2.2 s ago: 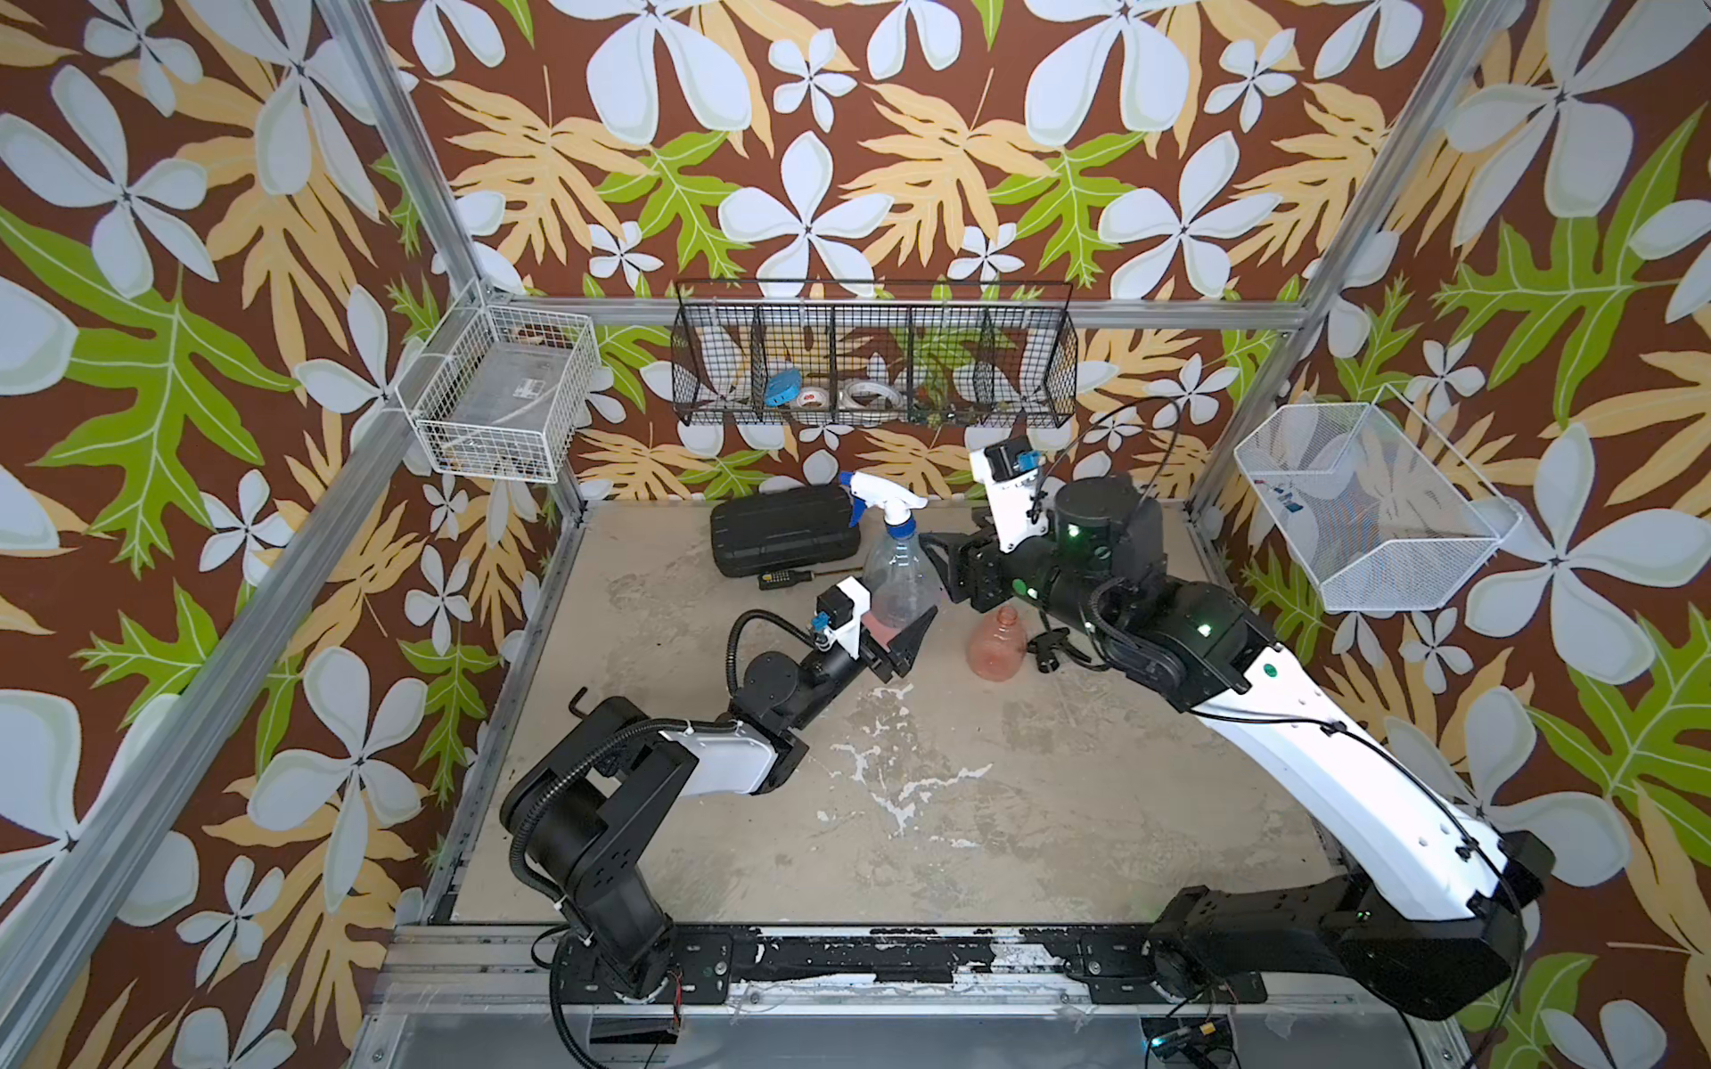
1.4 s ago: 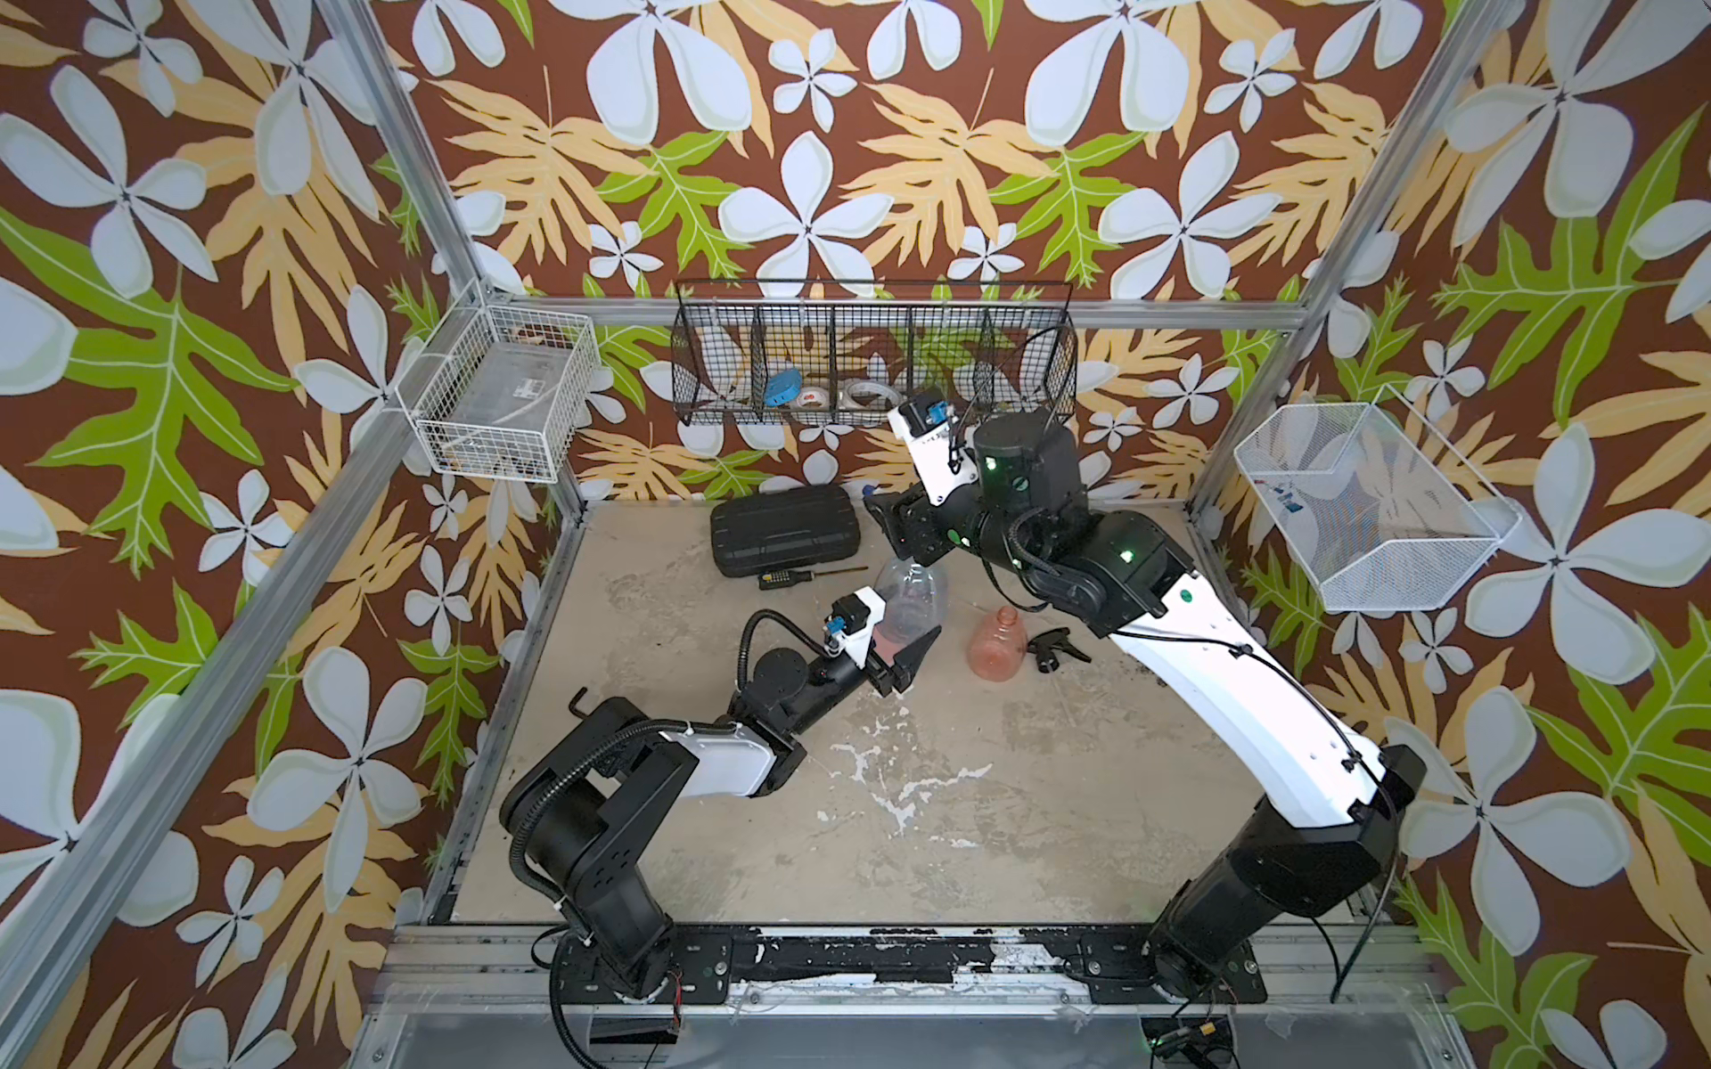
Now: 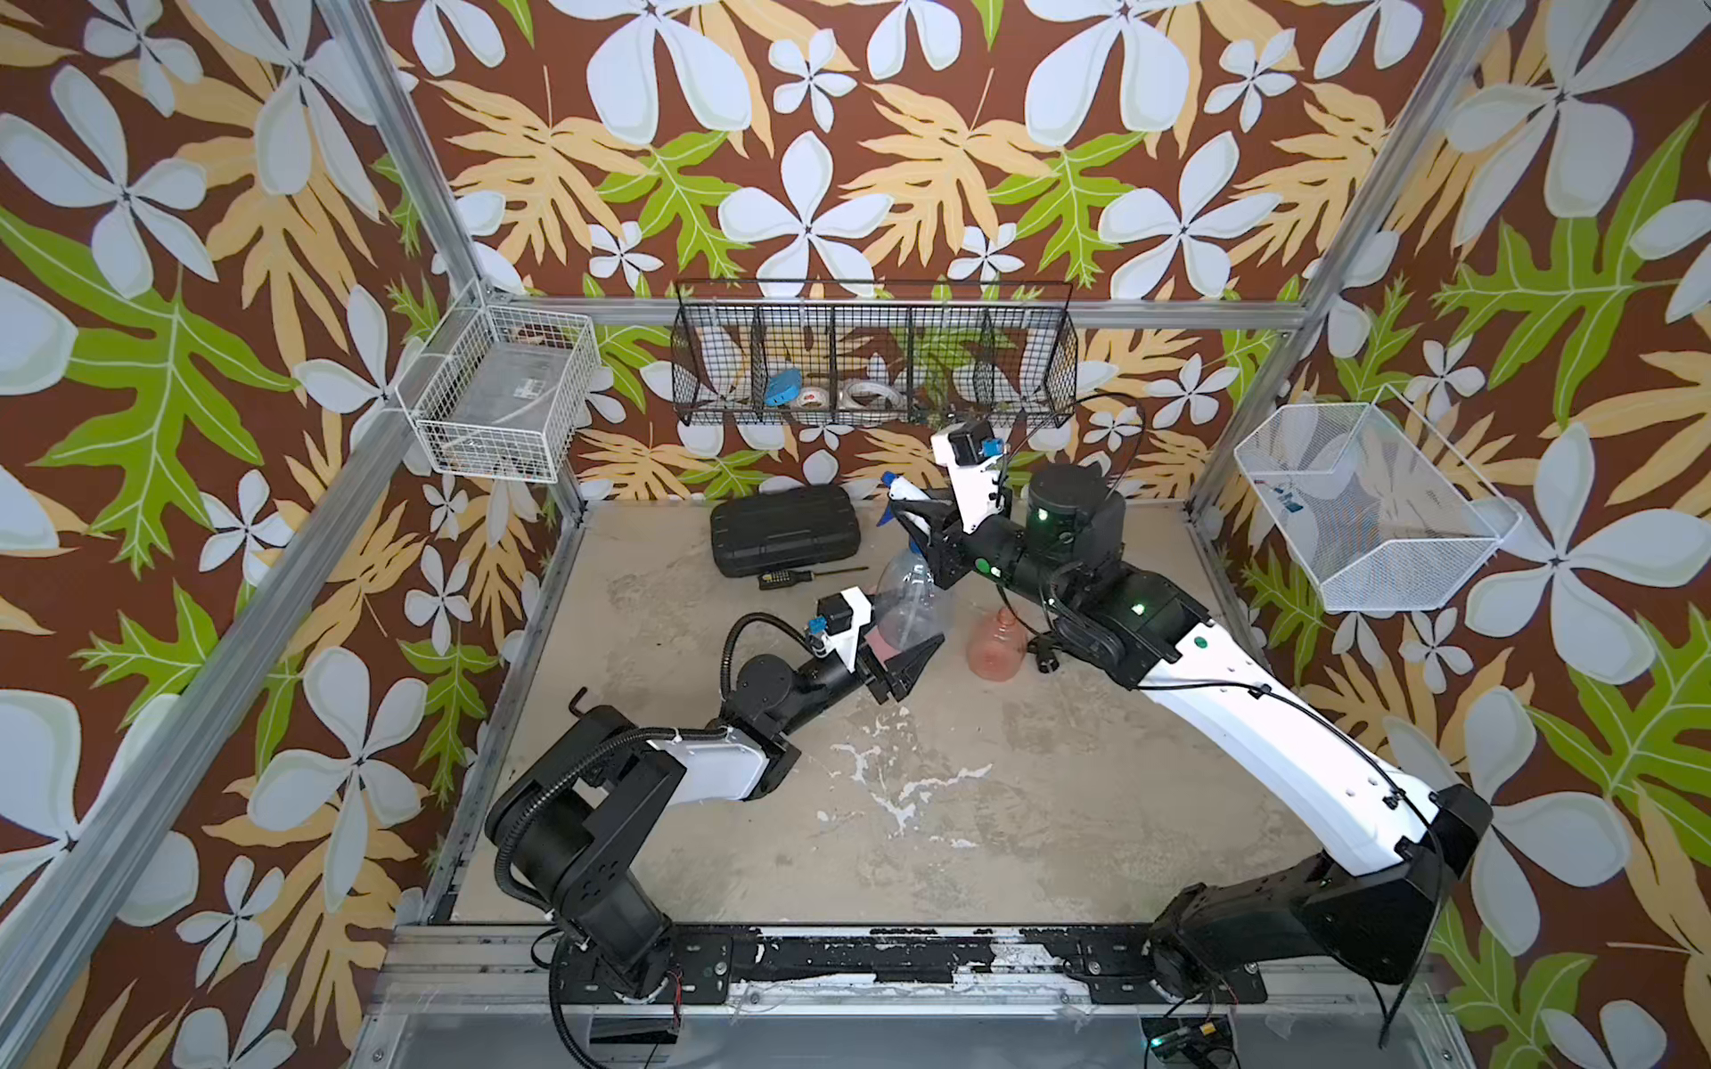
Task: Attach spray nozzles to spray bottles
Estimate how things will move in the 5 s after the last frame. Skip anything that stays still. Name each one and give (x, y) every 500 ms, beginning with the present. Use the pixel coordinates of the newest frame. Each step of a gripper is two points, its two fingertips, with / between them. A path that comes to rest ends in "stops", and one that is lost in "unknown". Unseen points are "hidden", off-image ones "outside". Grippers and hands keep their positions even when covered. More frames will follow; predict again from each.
robot's left gripper: (906, 592)/(940, 635) (903, 583)/(938, 627) (917, 587)/(948, 631) (913, 577)/(947, 620) (907, 560)/(951, 595) (900, 564)/(946, 597) (899, 553)/(944, 588) (900, 556)/(940, 594) stops
robot's right gripper: (893, 508)/(906, 499) (879, 490)/(892, 481) (890, 503)/(903, 494) (892, 496)/(906, 488) (908, 479)/(925, 478) (909, 490)/(928, 492) (894, 519)/(941, 514) (932, 518)/(984, 498) (895, 512)/(930, 488) (868, 526)/(899, 503) (900, 501)/(939, 483)

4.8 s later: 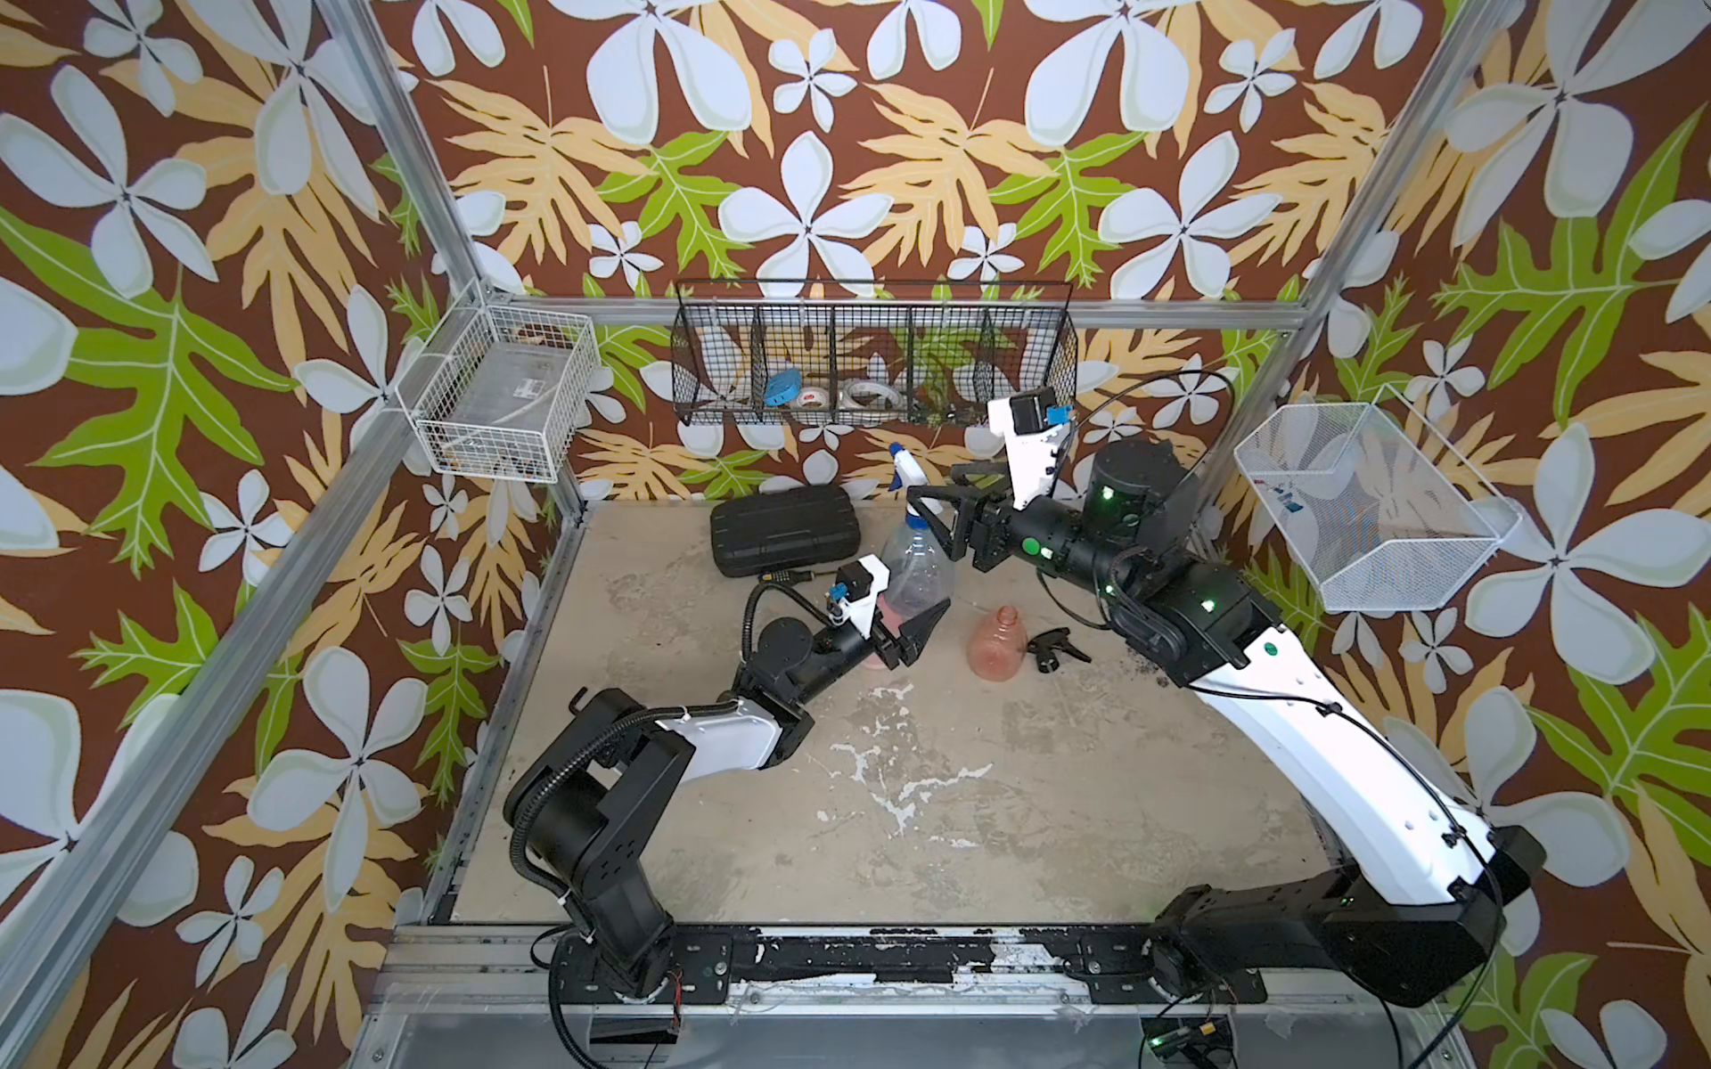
white and blue spray nozzle: (912, 481) (917, 484) (925, 486) (932, 520) (929, 524) (919, 524) (915, 517) (907, 498) stops
robot's left gripper: (909, 562)/(947, 601) (909, 563)/(947, 602) (910, 567)/(947, 605) (920, 591)/(943, 642) (917, 594)/(934, 646) (915, 590)/(933, 641) (912, 578)/(934, 626) (895, 563)/(934, 600) stops
robot's right gripper: (909, 492)/(949, 473) (890, 514)/(921, 498) (859, 524)/(890, 506) (894, 493)/(931, 460) (904, 532)/(920, 510) (910, 519)/(916, 510) (908, 506)/(915, 499) (901, 487)/(911, 485) (890, 515)/(934, 506) (903, 540)/(932, 520) (851, 520)/(874, 502)

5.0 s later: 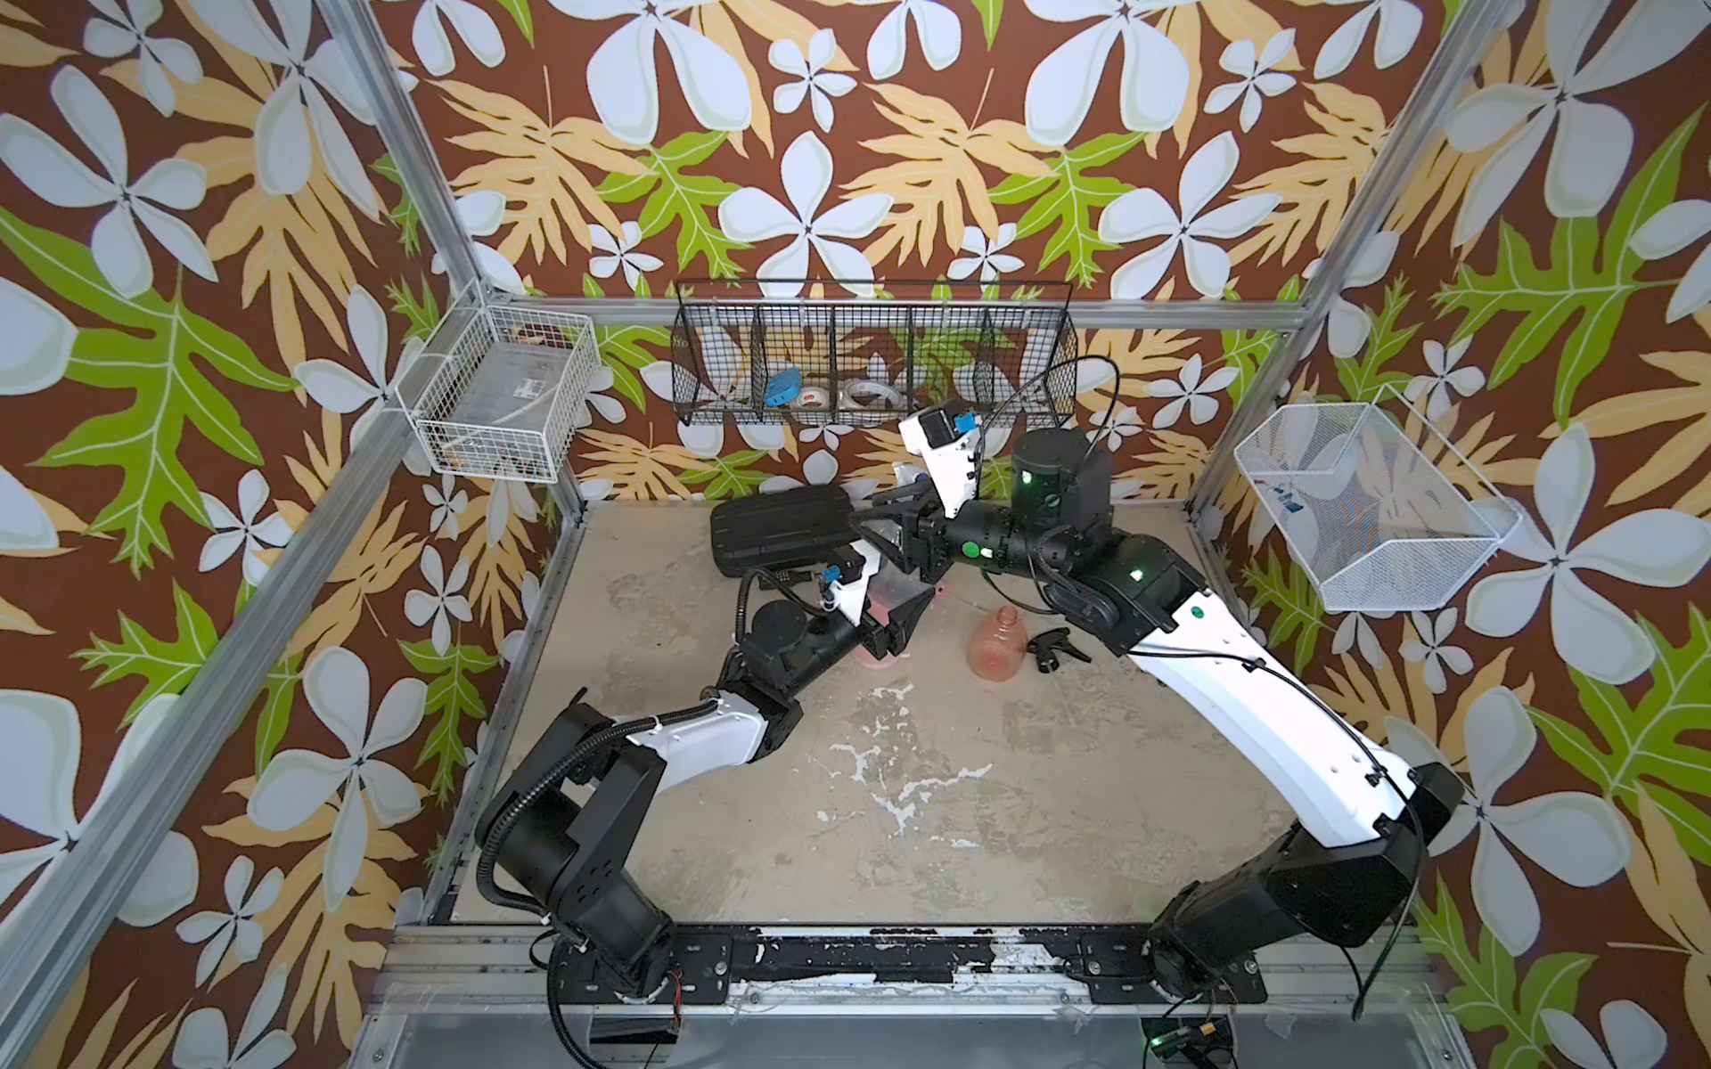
robot's left gripper: (892, 556)/(932, 591) (892, 554)/(932, 588) (895, 555)/(934, 588) (907, 578)/(935, 622) (932, 594)/(938, 645) (933, 602)/(935, 652) (926, 589)/(936, 640) (897, 559)/(927, 599) (889, 561)/(923, 599) (908, 576)/(926, 624) (913, 586)/(928, 635)
robot's right gripper: (850, 520)/(872, 502) (907, 519)/(946, 492) (835, 528)/(865, 502) (942, 518)/(956, 504) (903, 550)/(909, 529) (901, 548)/(905, 532) (895, 543)/(900, 527) (887, 507)/(901, 498) (885, 507)/(909, 501) (899, 555)/(919, 525) (905, 531)/(914, 515)

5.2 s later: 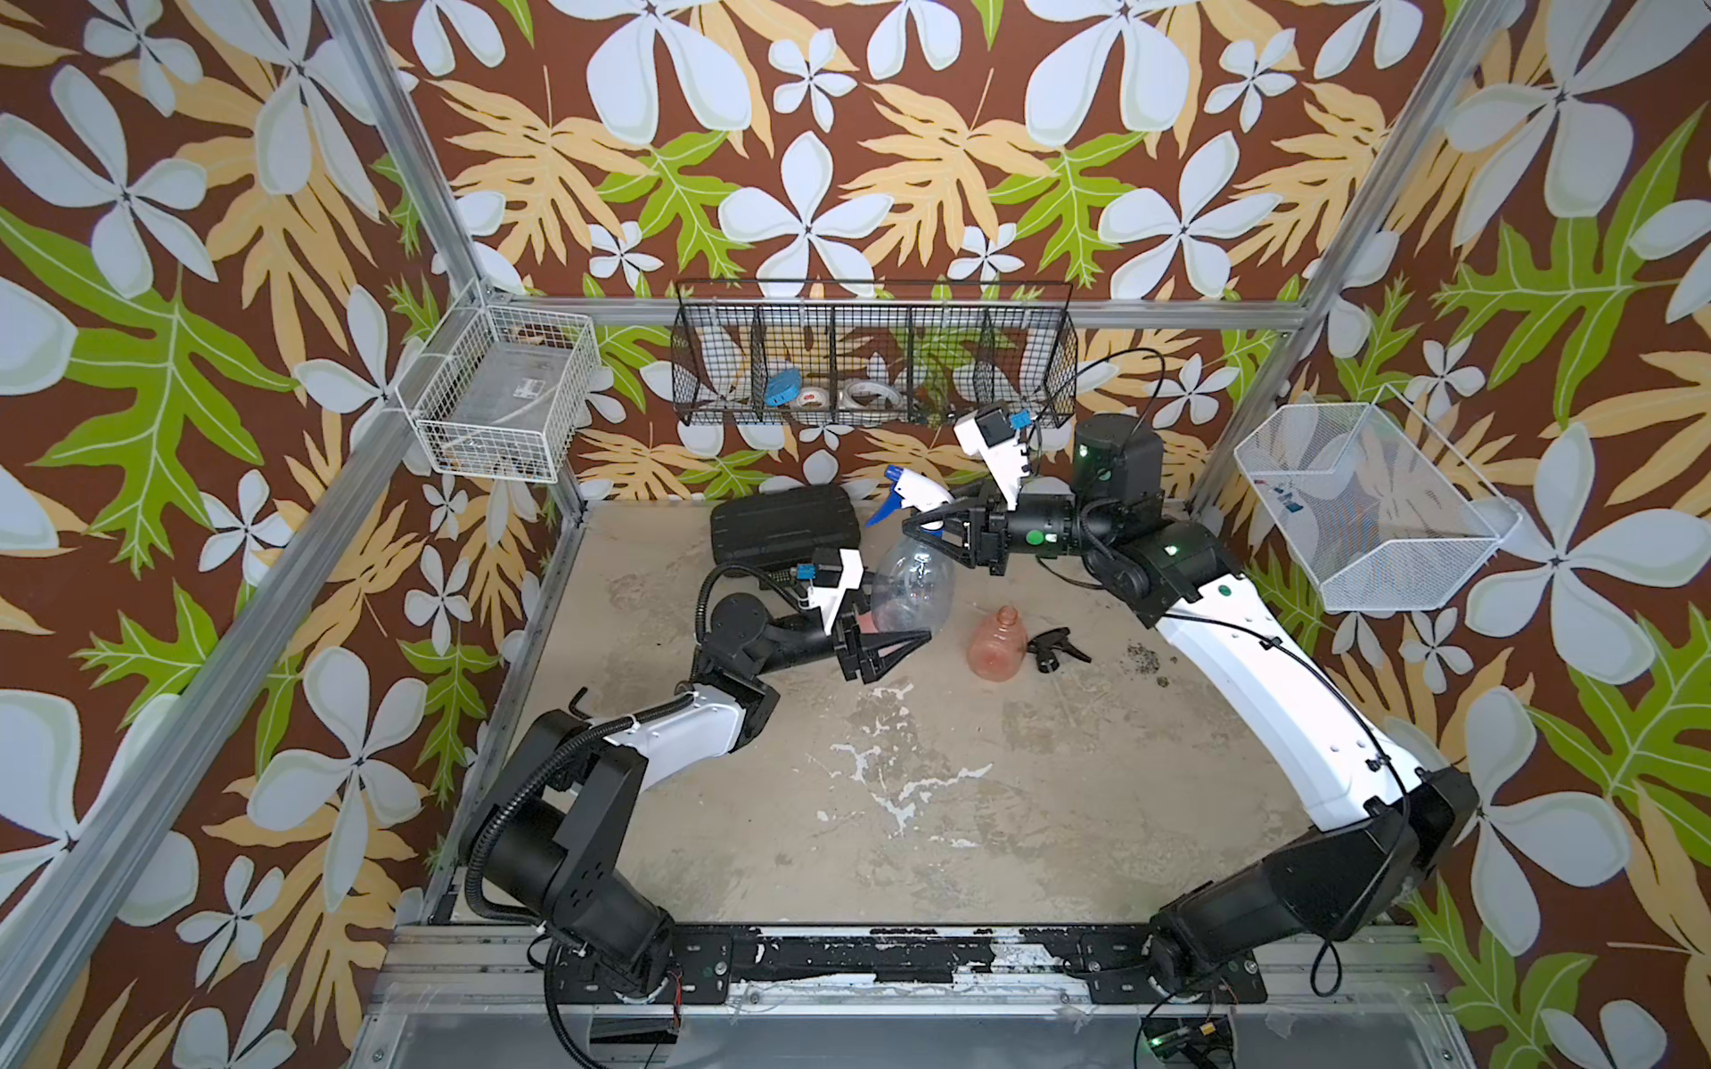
clear spray bottle: (912, 585) (909, 580) (896, 566) (900, 565) (904, 567) (909, 567) (953, 556) (1031, 542) (1049, 556) stops
white and blue spray nozzle: (914, 497) (912, 492) (894, 477) (900, 474) (908, 476) (919, 479) (976, 471) (1059, 460) (1064, 488) (1064, 503) (1063, 506)
robot's left gripper: (914, 586)/(928, 634) (910, 581)/(928, 628) (888, 557)/(920, 599) (888, 565)/(922, 605) (889, 565)/(928, 603) (888, 570)/(928, 608) (868, 574)/(922, 620) (834, 593)/(894, 618) (796, 604)/(860, 612) stops
robot's right gripper: (903, 527)/(910, 513) (902, 523)/(910, 511) (876, 500)/(893, 491) (887, 498)/(906, 494) (899, 496)/(919, 496) (904, 501)/(924, 500) (927, 498)/(948, 499) (1083, 496)/(1103, 503) (1055, 499)/(1073, 503) (1049, 506)/(1067, 510) (1034, 518)/(1078, 526)

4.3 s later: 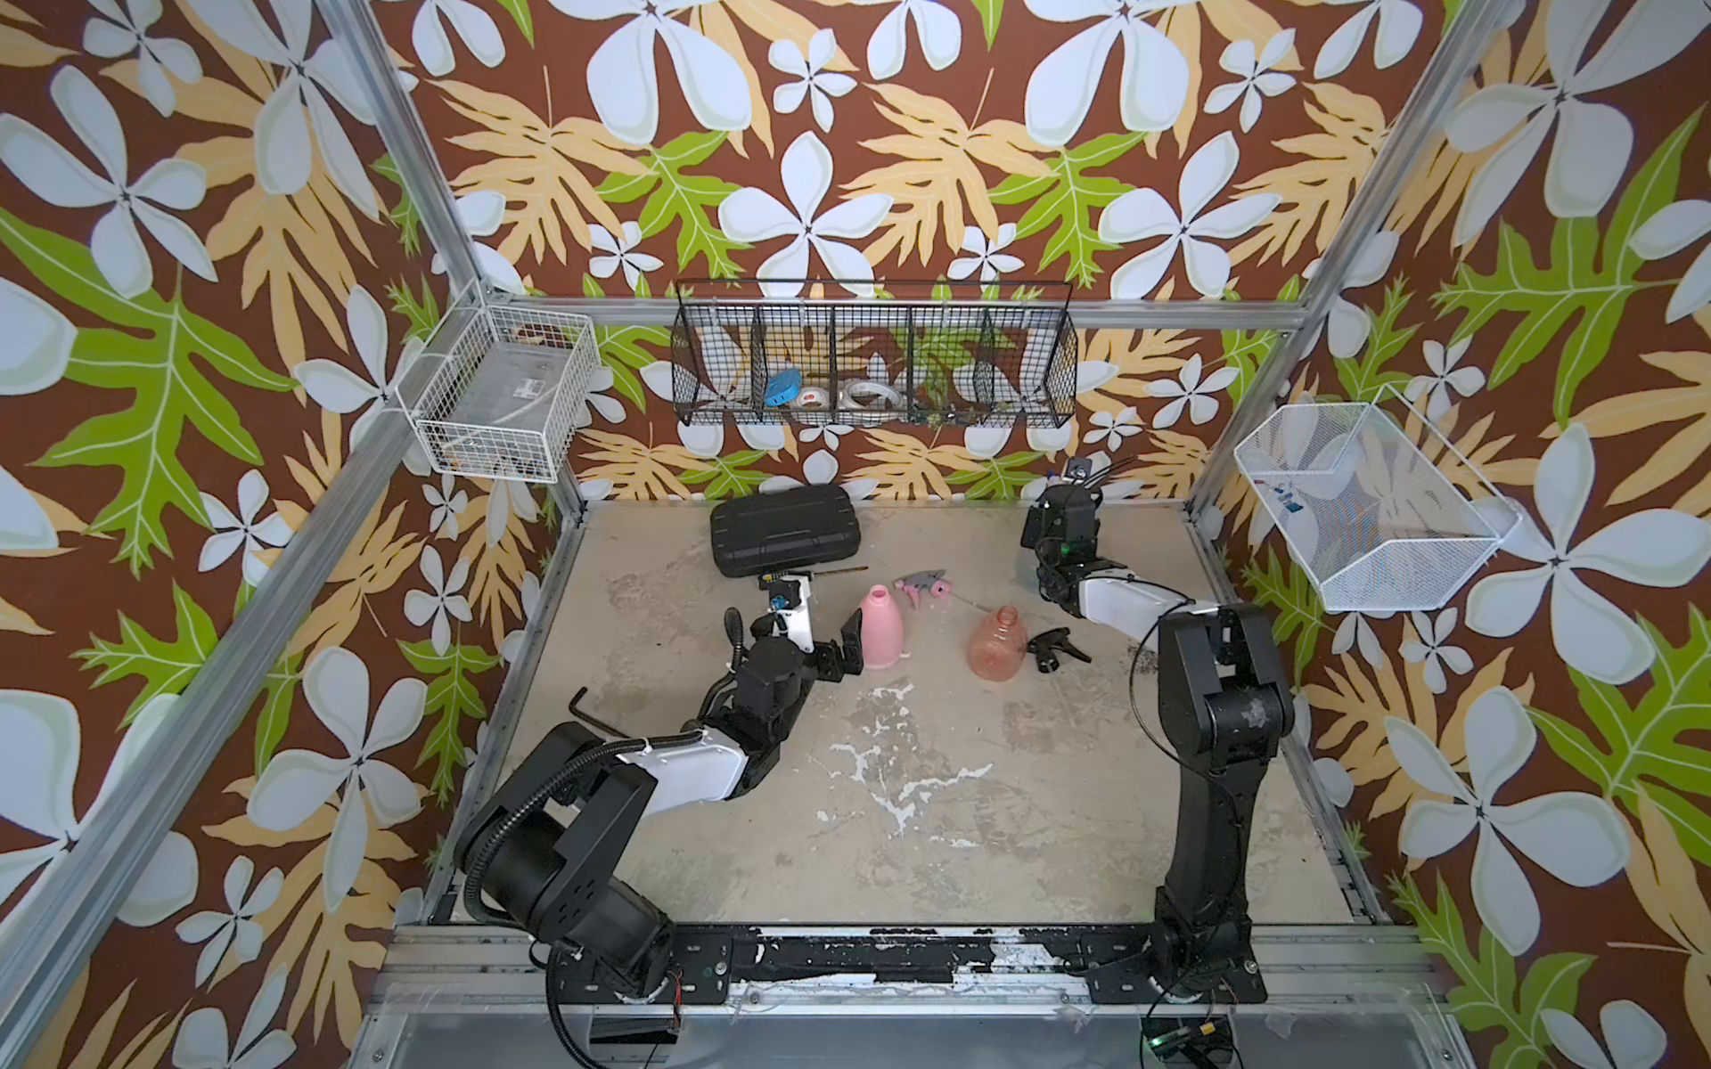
translucent orange-pink spray bottle: (995, 644) (995, 644) (995, 644) (995, 644) (995, 644) (995, 644) (995, 642) (1000, 624) (1005, 601) (1009, 614) (980, 623)
robot's left gripper: (796, 607)/(860, 613) (805, 609)/(867, 617) (804, 605)/(866, 605) (769, 617)/(835, 610) (777, 616)/(840, 612) (801, 590)/(861, 587) (815, 609)/(871, 609) (815, 607)/(872, 615) (894, 579)/(937, 619) (948, 606)/(974, 664) (963, 605)/(986, 663)
robot's right gripper: (1049, 505)/(1067, 508) (1039, 514)/(1076, 521) (1038, 520)/(1087, 530) (1036, 552)/(1079, 565) (987, 606)/(1025, 608) (988, 612)/(1020, 613) (999, 607)/(1018, 607) (1004, 584)/(1023, 584) (1018, 557)/(1039, 556) (1024, 569)/(1045, 565) (992, 581)/(1012, 575)

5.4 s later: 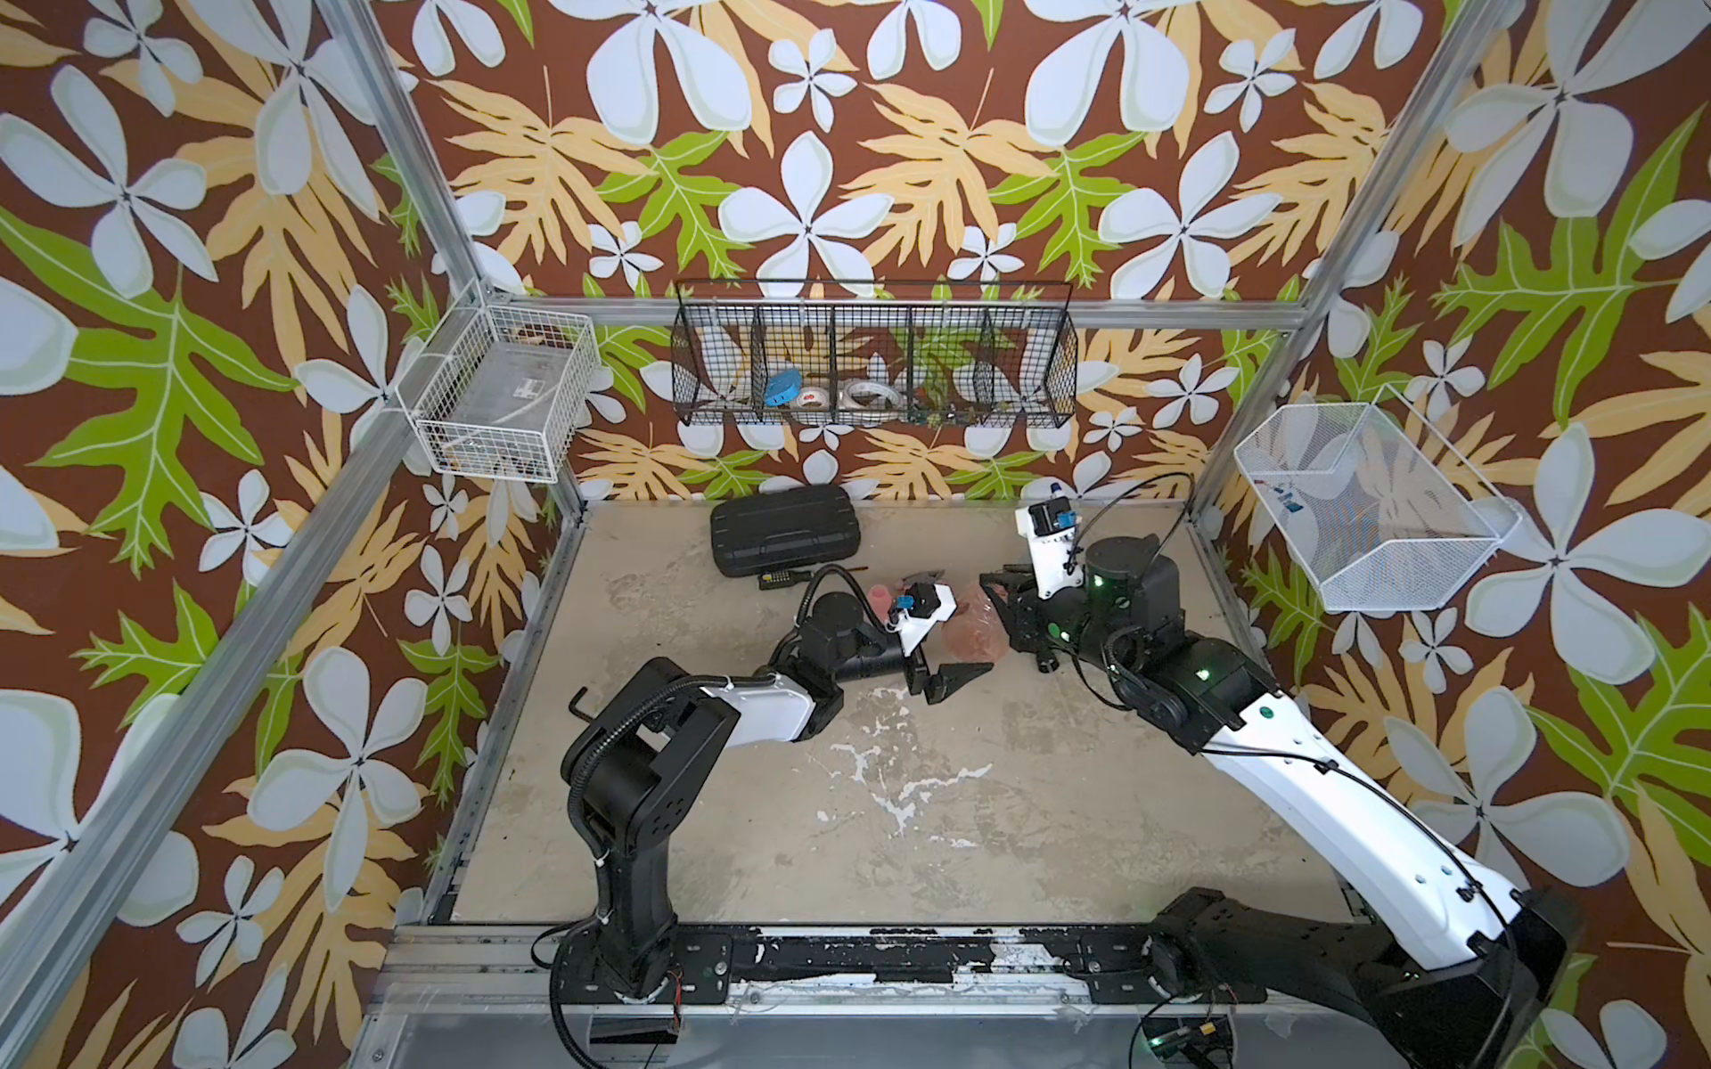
translucent orange-pink spray bottle: (973, 625) (970, 623) (953, 645) (934, 666) (926, 663) (925, 658) (925, 659) (927, 660) (925, 650) stops
black spray nozzle: (1053, 647) (1053, 647) (1053, 647) (1053, 647) (1053, 647) (1053, 647) (1051, 647) (1046, 642) (1048, 601) (976, 479) (904, 470)
robot's left gripper: (970, 610)/(991, 667) (972, 614)/(990, 661) (956, 638)/(973, 686) (921, 661)/(943, 707) (919, 657)/(941, 703) stops
robot's right gripper: (982, 578)/(1002, 571) (978, 581)/(997, 573) (1017, 539)/(1066, 532) (1022, 630)/(1064, 639) (997, 671)/(1038, 678) (1000, 638)/(1033, 649) (1006, 637)/(1042, 654) (1011, 639)/(1040, 651) (1030, 606)/(1047, 612) (957, 490)/(978, 486) (879, 499)/(898, 489)

